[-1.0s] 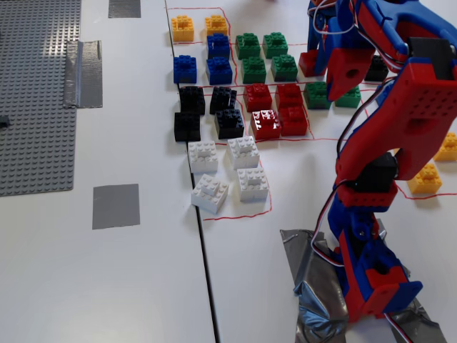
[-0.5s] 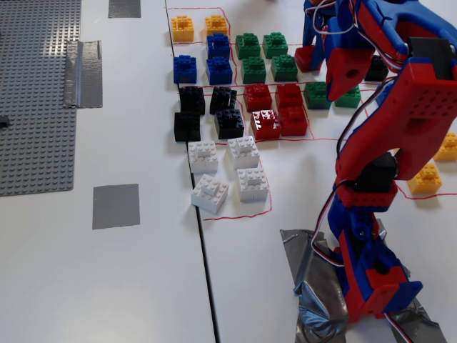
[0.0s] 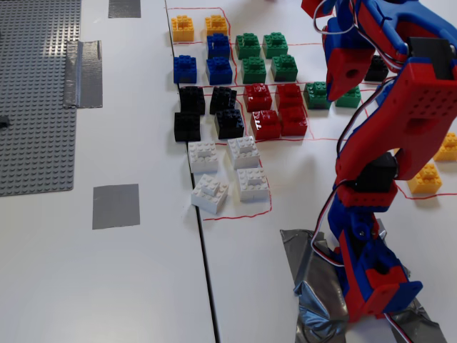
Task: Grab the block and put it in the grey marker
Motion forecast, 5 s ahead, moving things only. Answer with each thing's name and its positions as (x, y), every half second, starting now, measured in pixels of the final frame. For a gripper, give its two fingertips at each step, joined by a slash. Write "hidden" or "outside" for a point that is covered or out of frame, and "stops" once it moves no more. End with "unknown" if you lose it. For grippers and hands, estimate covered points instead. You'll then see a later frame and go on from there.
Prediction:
red block: (314, 6) (246, 2) (197, 2) (153, 3) (119, 4) (120, 4) (122, 5) stops
left gripper: (313, 0)/(320, 11) outside outside outside (119, 0)/(120, 8) (119, 0)/(121, 7) (118, 0)/(125, 9) outside outside outside outside

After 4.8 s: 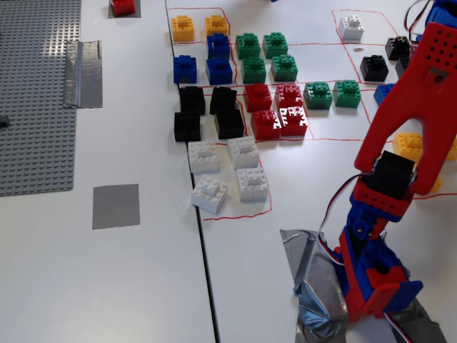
blue block: hidden hidden hidden (253, 62) (205, 84) (152, 139) (132, 176) (128, 188) (128, 194) stops
right gripper: outside outside outside (239, 54)/(261, 72) (188, 77)/(216, 96) (133, 138)/(167, 150) (112, 181)/(150, 185) (103, 190)/(144, 191) (100, 185)/(138, 184) (131, 135)/(140, 140) (208, 67)/(216, 72)

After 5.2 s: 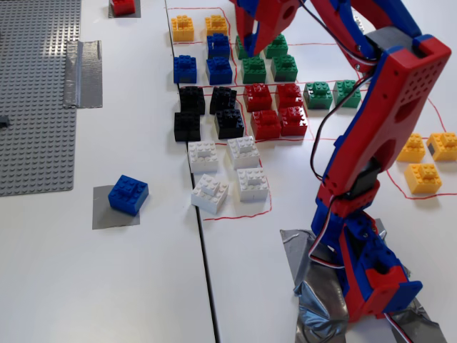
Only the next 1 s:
left gripper: (287, 3)/(289, 9) (295, 3)/(298, 9) (293, 20)/(296, 26)
right gripper: (247, 51)/(253, 56) (331, 57)/(335, 63) (328, 69)/(332, 76)

